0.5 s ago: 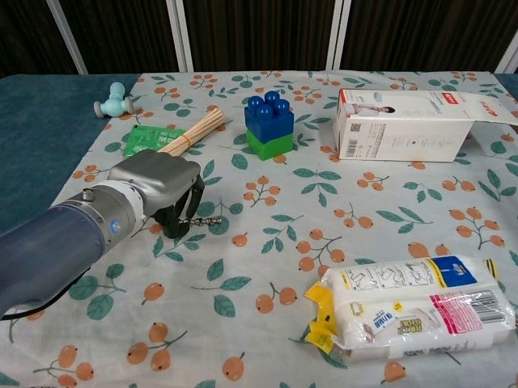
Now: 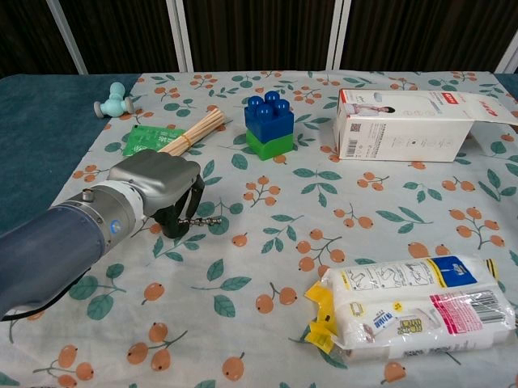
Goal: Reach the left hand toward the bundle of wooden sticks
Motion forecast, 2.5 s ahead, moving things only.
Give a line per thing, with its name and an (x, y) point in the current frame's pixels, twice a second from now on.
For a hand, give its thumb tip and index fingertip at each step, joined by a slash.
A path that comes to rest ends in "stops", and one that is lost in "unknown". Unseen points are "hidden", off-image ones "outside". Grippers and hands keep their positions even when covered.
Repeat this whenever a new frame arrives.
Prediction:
small beaded metal rod: (201, 221) (200, 221) (200, 219) (202, 213) (202, 175) (202, 111)
left robot hand: (182, 230)/(187, 220) (180, 230)/(185, 220) (182, 230)/(186, 220) (185, 223)/(189, 213) (185, 187)/(189, 177) (183, 123)/(190, 112)

